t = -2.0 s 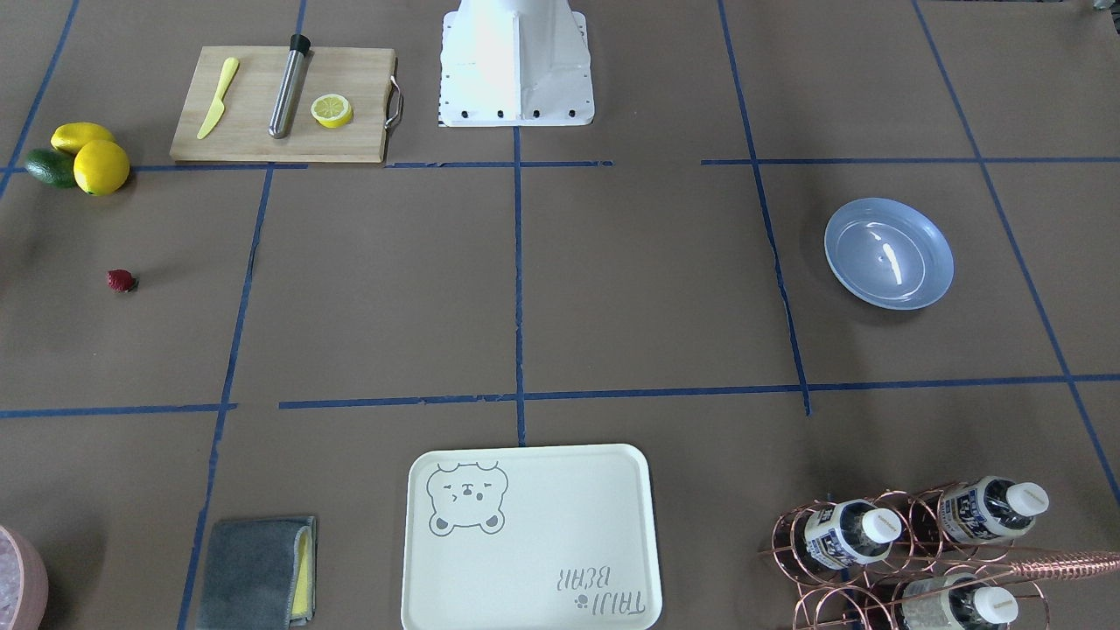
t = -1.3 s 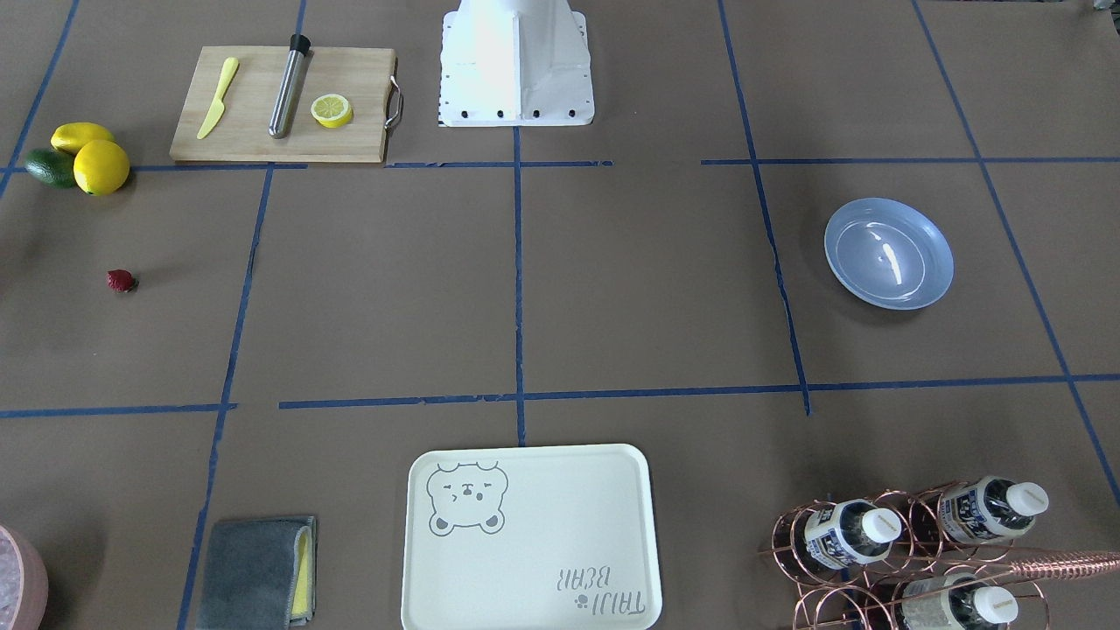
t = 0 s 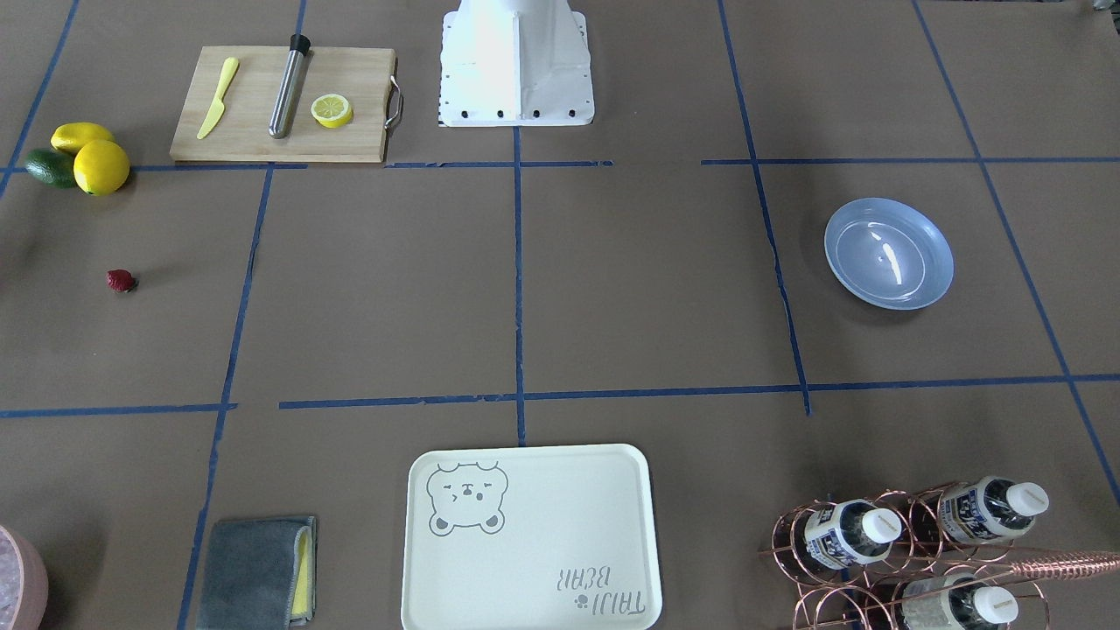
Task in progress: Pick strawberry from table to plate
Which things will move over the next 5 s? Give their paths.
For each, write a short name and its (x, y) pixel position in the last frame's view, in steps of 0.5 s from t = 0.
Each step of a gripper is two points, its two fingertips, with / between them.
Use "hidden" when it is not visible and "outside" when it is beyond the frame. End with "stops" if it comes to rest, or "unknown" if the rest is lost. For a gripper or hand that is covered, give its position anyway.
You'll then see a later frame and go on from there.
blue plate: (889, 254) (889, 254) (889, 254) (889, 254) (889, 254) (889, 254) (889, 254) (885, 254) (840, 261) (795, 268) (693, 266)
robot's left gripper: outside (1087, 245)/(1029, 218) (1032, 269)/(981, 239) (990, 284)/(941, 255) (974, 285)/(930, 260) (965, 285)/(926, 261) (960, 284)/(925, 263) (955, 283)/(924, 264) (932, 274)/(929, 272) (877, 277)/(874, 276) (712, 265)/(709, 264)

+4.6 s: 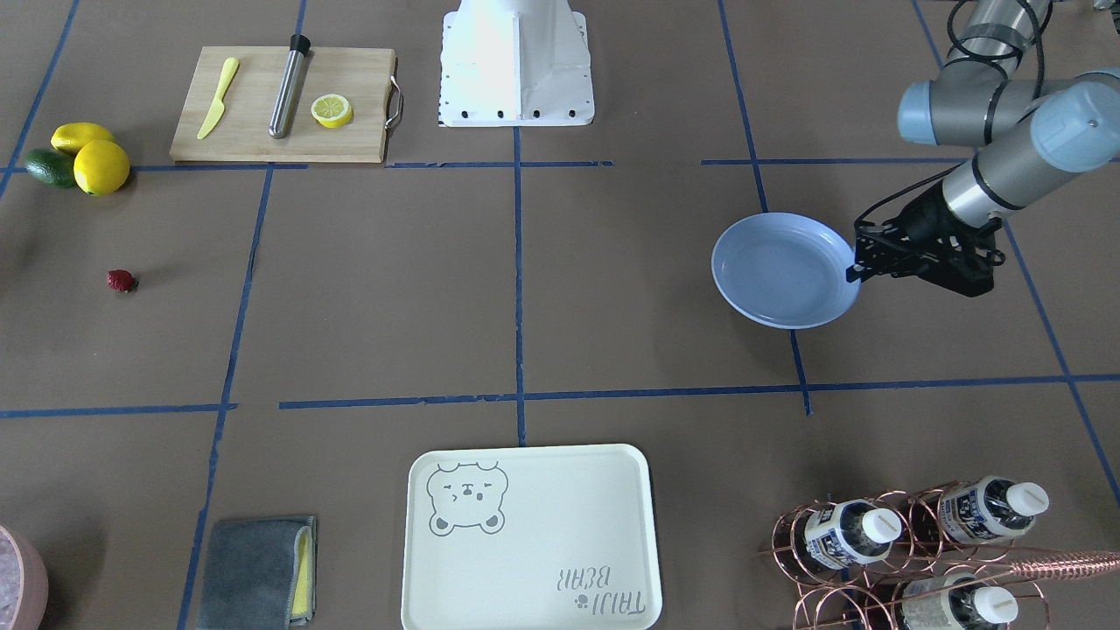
blue plate: (786, 270) (669, 266) (553, 262) (516, 260) stops
red strawberry: (121, 280) (121, 280) (121, 280) (121, 280) (121, 280) (121, 280) (121, 280) (121, 280) (121, 280) (121, 280) (149, 277)
robot's left gripper: (850, 278)/(847, 277) (674, 259)/(672, 258) (588, 246)/(586, 246) (576, 250)/(574, 250) (574, 247)/(568, 247) (618, 270)/(581, 266) (714, 301)/(674, 291) (819, 286)/(778, 271) (831, 282)/(788, 266) stops
robot's right gripper: outside outside outside outside outside outside (67, 229)/(2, 239) (124, 256)/(63, 261) (149, 280)/(91, 285) (149, 288)/(109, 291) (139, 282)/(119, 284)

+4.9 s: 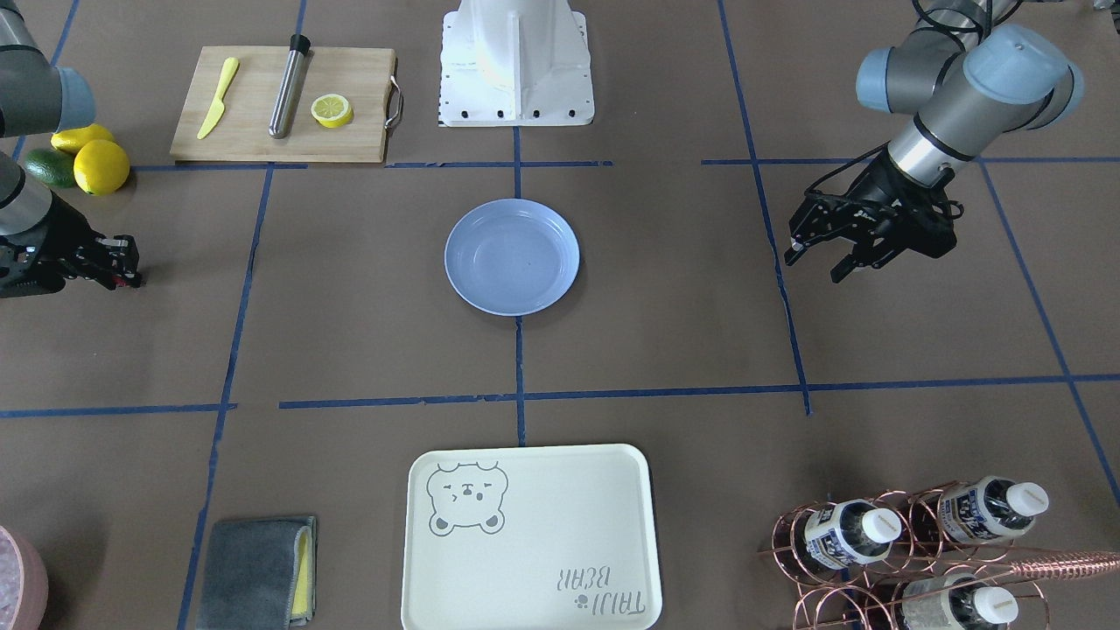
red strawberry: (121, 280) (249, 267) (378, 253) (494, 243) (524, 253) (520, 257) (516, 259) stops
robot's left gripper: (831, 278)/(788, 262) (844, 276)/(801, 260) (931, 279)/(884, 261) (1022, 267)/(970, 248) (1046, 261)/(993, 241) (1047, 260)/(994, 240) (1048, 259)/(993, 239) (1048, 260)/(993, 240) (1047, 262)/(991, 242) (1041, 267)/(984, 249) (1047, 271)/(989, 251)
robot's right gripper: (139, 284)/(118, 286) (179, 268)/(159, 270) (374, 248)/(354, 248) (513, 257)/(493, 255) (536, 266)/(516, 262) (533, 268)/(514, 264) (523, 271)/(504, 267) (525, 271)/(501, 266) (541, 270)/(488, 257) (515, 263)/(459, 251) (395, 244)/(337, 239)

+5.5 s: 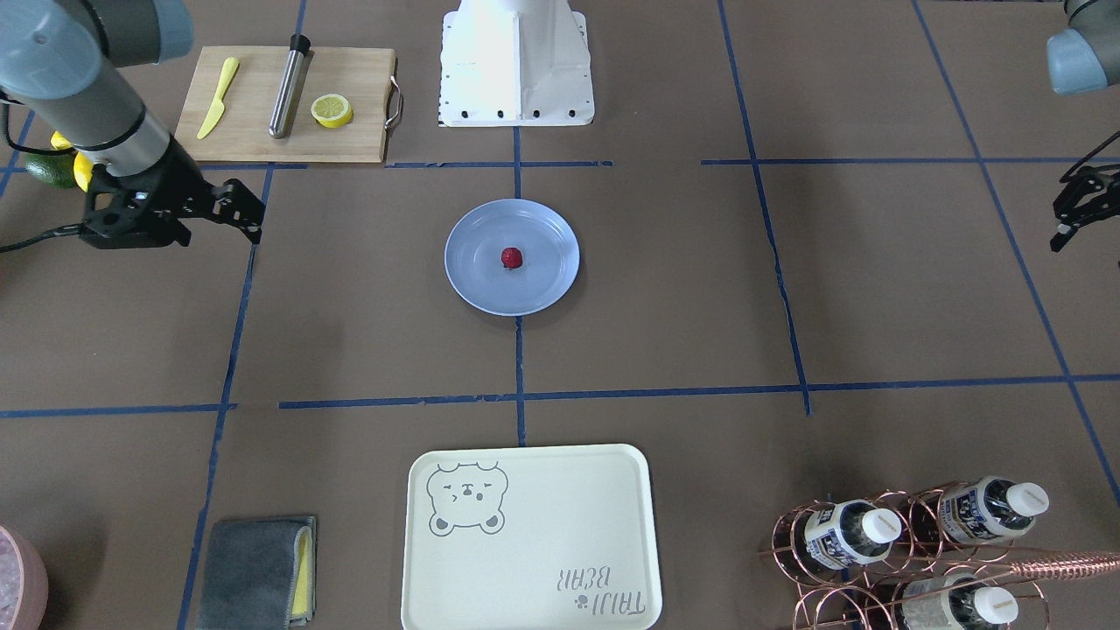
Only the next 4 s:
robot's left gripper: (1115, 269)/(1052, 249) outside outside outside outside outside outside outside outside
robot's right gripper: (262, 240)/(198, 242) (89, 226)/(17, 235) outside outside outside outside outside stops

